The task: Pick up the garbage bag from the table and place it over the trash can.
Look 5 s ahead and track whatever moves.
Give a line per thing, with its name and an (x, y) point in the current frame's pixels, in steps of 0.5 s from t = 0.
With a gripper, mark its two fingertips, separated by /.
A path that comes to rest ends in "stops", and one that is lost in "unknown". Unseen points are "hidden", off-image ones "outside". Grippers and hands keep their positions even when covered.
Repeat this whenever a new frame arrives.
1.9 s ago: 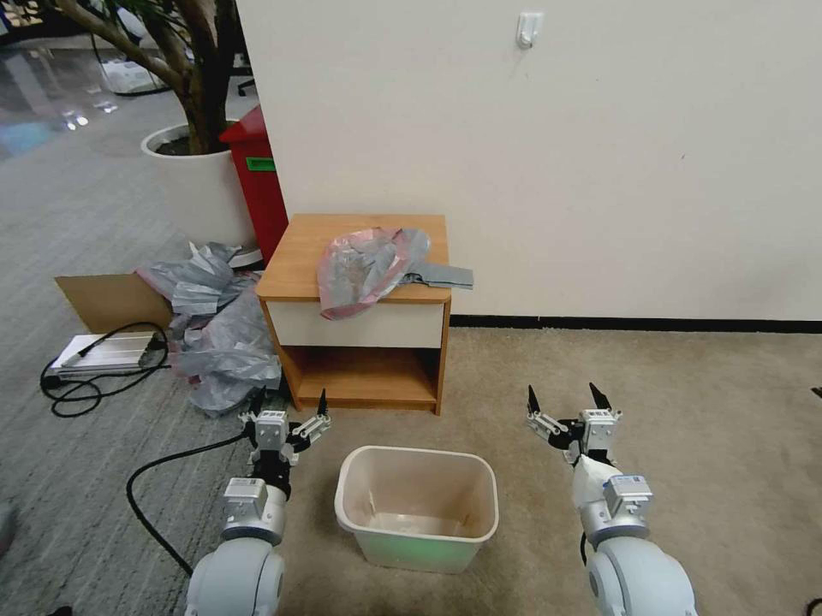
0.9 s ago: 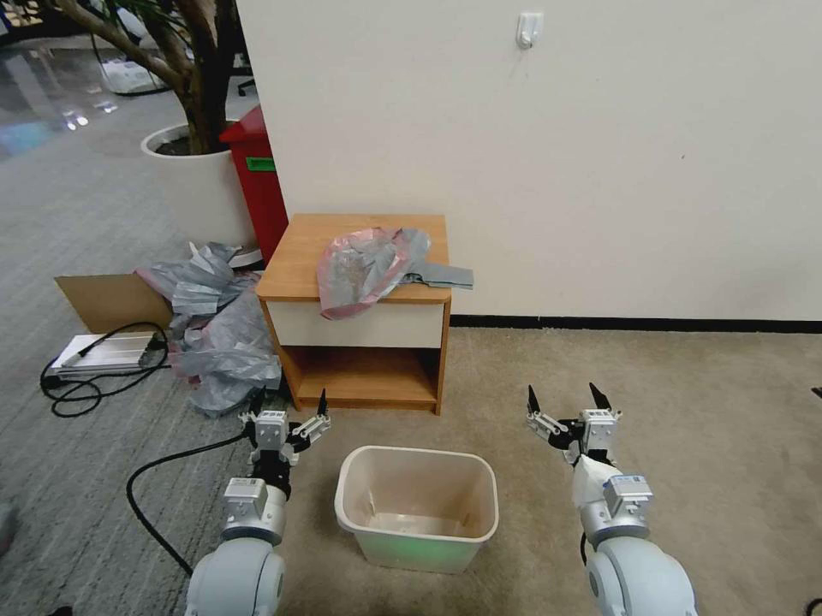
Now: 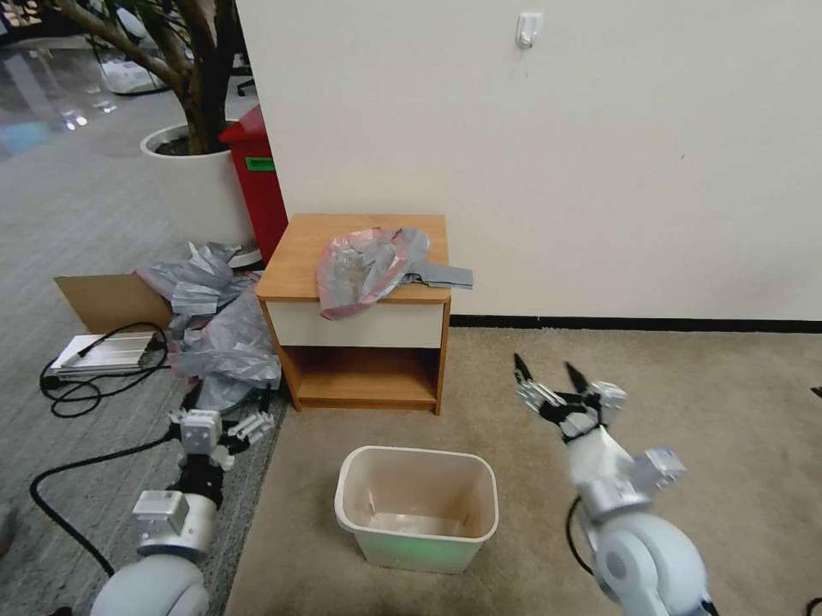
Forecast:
gray garbage bag with pink trim: (380, 271) (380, 271) (380, 271) (380, 271) (378, 269) (377, 283) (367, 352) (358, 421) (352, 464) (351, 468) (358, 472)
robot's left gripper: (209, 385)/(274, 387) (200, 397)/(268, 398) (186, 410)/(257, 408) (183, 422)/(253, 417) (182, 426)/(252, 421) (183, 428)/(253, 422) (162, 419)/(234, 408) (140, 407)/(214, 391) (160, 410)/(233, 399) (192, 417)/(262, 413) (228, 427)/(293, 433)
robot's right gripper: (555, 361)/(509, 351) (489, 318)/(468, 291) (471, 303)/(454, 274) (457, 284)/(446, 263) (448, 268)/(446, 265) (452, 269)/(452, 269) (449, 331)/(449, 331) (443, 459)/(443, 459) (437, 480)/(437, 480) (456, 483)/(437, 478) (508, 471)/(456, 460)

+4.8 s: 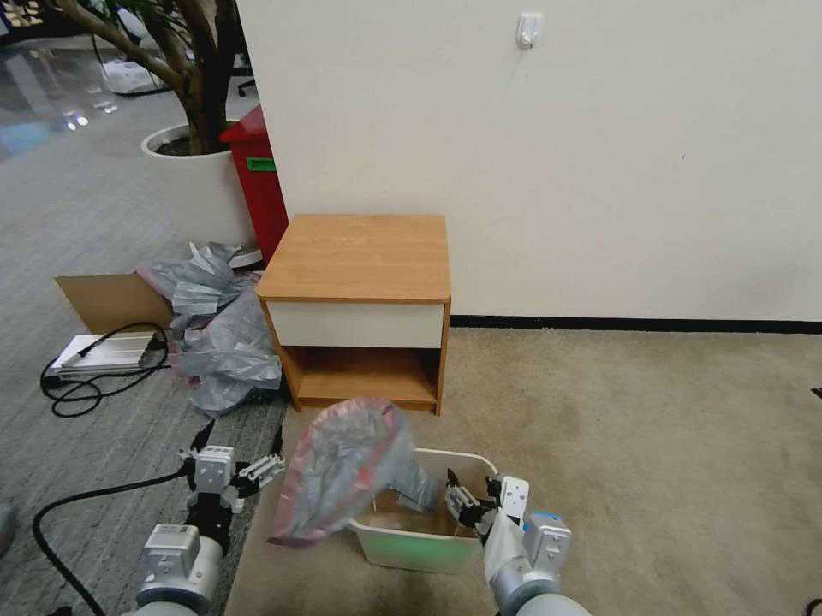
gray garbage bag with pink trim: (351, 471) (369, 472) (369, 472) (369, 473) (373, 476) (376, 482) (379, 483) (376, 485) (365, 482) (352, 459) (356, 459)
beige plastic trash can: (416, 507) (416, 507) (416, 507) (416, 507) (416, 507) (416, 507) (416, 507) (412, 506) (399, 493) (388, 466) (399, 467)
robot's left gripper: (218, 423)/(284, 428) (237, 426)/(301, 433) (310, 403)/(370, 420) (328, 442)/(382, 451) (318, 455)/(371, 456) (322, 476)/(375, 480) (342, 469)/(383, 473) (354, 476)/(367, 478) (343, 471)/(345, 472) (325, 433)/(327, 433) (331, 433)/(333, 433)
robot's right gripper: (490, 480)/(451, 472) (509, 467)/(455, 453) (519, 440)/(465, 424) (534, 424)/(480, 403) (551, 430)/(497, 407) (557, 434)/(502, 411) (558, 439)/(502, 417) (554, 439)/(498, 418) (530, 430)/(472, 415) (442, 403)/(384, 448) (406, 411)/(356, 458)

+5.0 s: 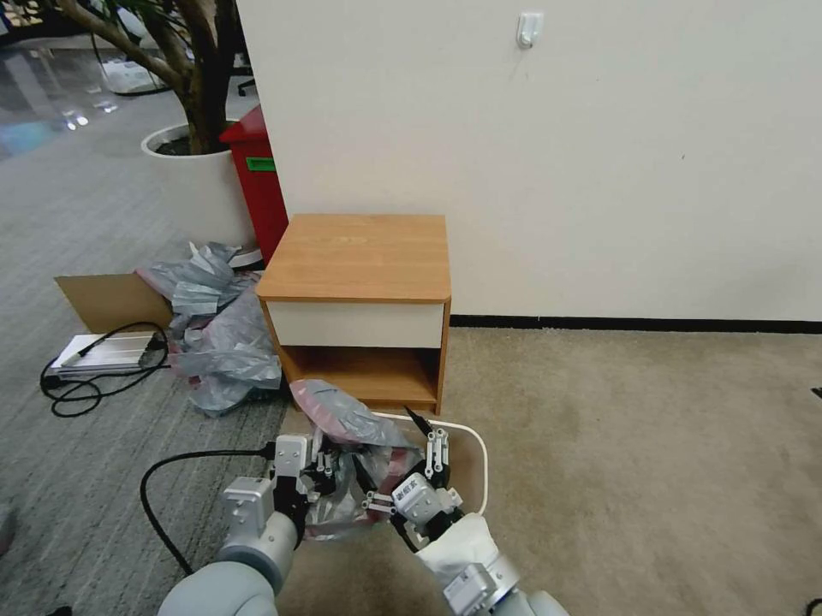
gray garbage bag with pink trim: (356, 459) (357, 463) (352, 463) (352, 464) (363, 452) (374, 432) (383, 422) (381, 418) (373, 420) stops
beige plastic trash can: (399, 467) (407, 471) (400, 468) (403, 471) (403, 471) (391, 451) (387, 436) (381, 426) (374, 426) (376, 430) (378, 434)
robot's left gripper: (331, 433)/(333, 433) (336, 439)/(339, 439) (330, 442)/(332, 442) (335, 444)/(337, 443) (335, 439)/(338, 439) (320, 416)/(322, 416) (313, 410)/(315, 410) (306, 403)/(308, 403) (297, 400)/(300, 400) (302, 389)/(305, 389) (308, 397)/(310, 397)
robot's right gripper: (406, 411)/(356, 458) (410, 399)/(381, 427) (401, 412)/(397, 416) (397, 411)/(397, 411) (422, 385)/(421, 385) (457, 377)/(457, 377) (488, 381)/(488, 381) (515, 384)/(509, 390) (511, 391)/(471, 394) (426, 448)/(372, 438) (422, 454)/(373, 441)

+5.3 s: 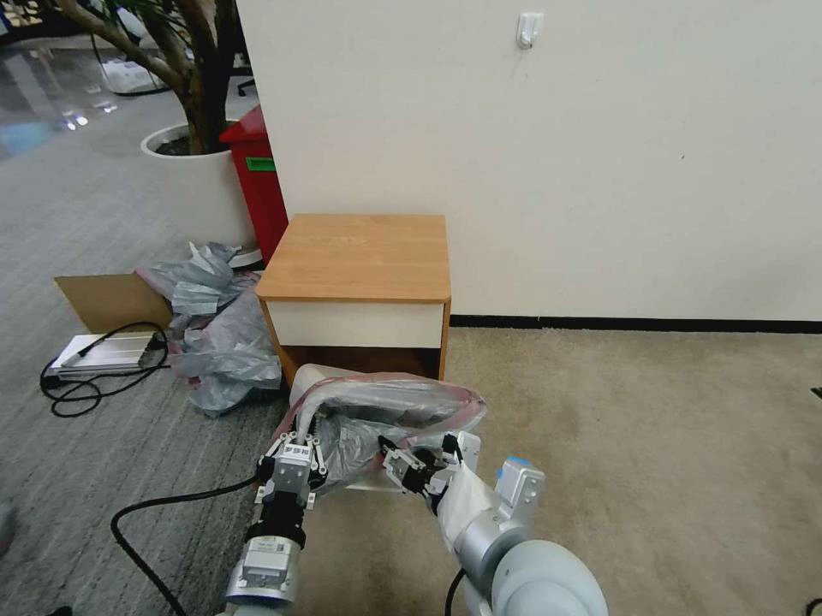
gray garbage bag with pink trim: (375, 425) (370, 422) (365, 418) (362, 416) (365, 419) (373, 423) (380, 427) (387, 426) (388, 427) (402, 428) (413, 428)
beige plastic trash can: (379, 436) (372, 430) (362, 426) (355, 427) (359, 428) (368, 431) (376, 434) (381, 432) (384, 434) (398, 434) (410, 430)
robot's left gripper: (311, 401)/(313, 401) (299, 400)/(301, 400) (284, 401)/(286, 400) (277, 416)/(279, 415) (286, 418)/(289, 417) (301, 429)/(303, 428) (299, 428)/(301, 427) (308, 426)/(310, 425) (308, 428)/(311, 427) (315, 429)/(317, 428) (336, 421)/(338, 421)
robot's right gripper: (414, 449)/(382, 441) (400, 446)/(396, 446) (402, 448)/(402, 448) (431, 443)/(431, 443) (444, 449)/(444, 449) (489, 436)/(480, 436) (500, 408)/(455, 420) (491, 382)/(438, 403) (485, 385)/(462, 392) (478, 386)/(478, 386) (506, 384)/(506, 384)

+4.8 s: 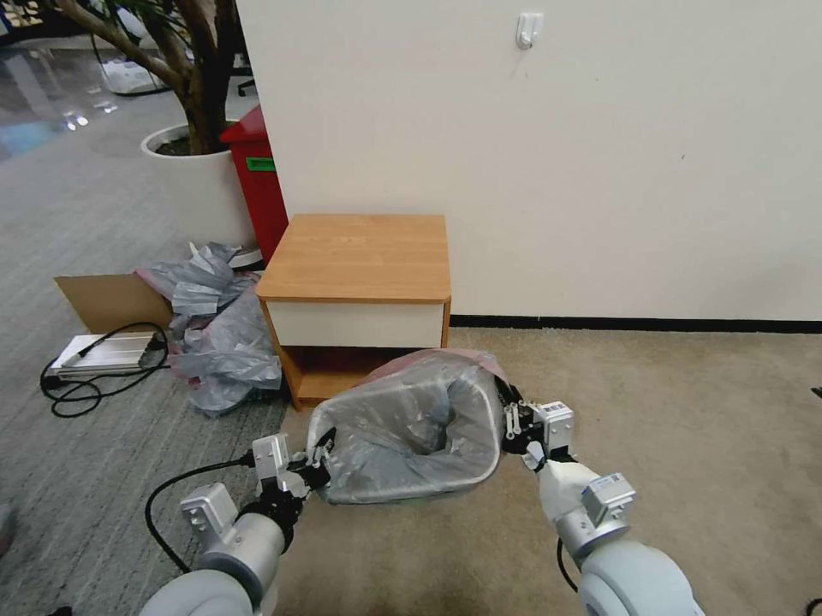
gray garbage bag with pink trim: (411, 429) (413, 427) (408, 425) (410, 441) (411, 457) (427, 472) (437, 480) (435, 492) (440, 510) (433, 509) (427, 507)
beige plastic trash can: (407, 434) (411, 427) (406, 425) (408, 441) (410, 458) (427, 474) (437, 482) (434, 493) (439, 511) (432, 510) (425, 508)
robot's left gripper: (333, 428)/(335, 428) (345, 415)/(347, 415) (330, 416)/(332, 415) (303, 419)/(305, 419) (333, 423)/(336, 423) (365, 435)/(367, 436) (384, 438)/(386, 439) (356, 449)/(359, 448) (372, 489)/(374, 489) (356, 496)/(363, 495) (331, 488)/(367, 486)
robot's right gripper: (499, 379)/(499, 379) (505, 394)/(505, 394) (507, 396)/(495, 400) (537, 345)/(485, 362) (411, 410)/(391, 434) (412, 453)/(412, 454) (423, 463)/(423, 463) (419, 465)/(419, 465) (443, 405)/(423, 418) (463, 403)/(414, 432) (471, 398)/(419, 428)

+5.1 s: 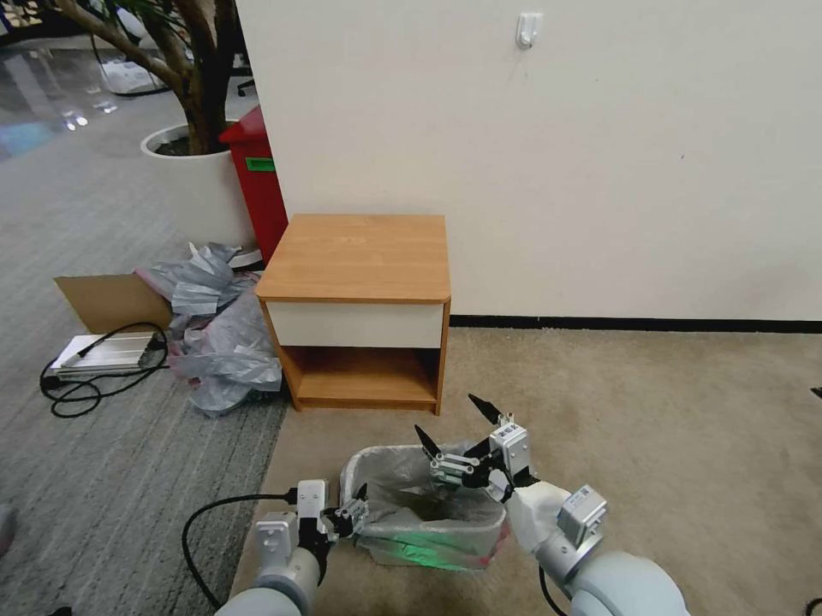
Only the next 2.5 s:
robot's left gripper: (325, 487)/(367, 485) (259, 422)/(320, 427) (236, 419)/(300, 423) stops
robot's right gripper: (471, 398)/(418, 429) (542, 407)/(483, 412) (573, 428)/(513, 429) stops

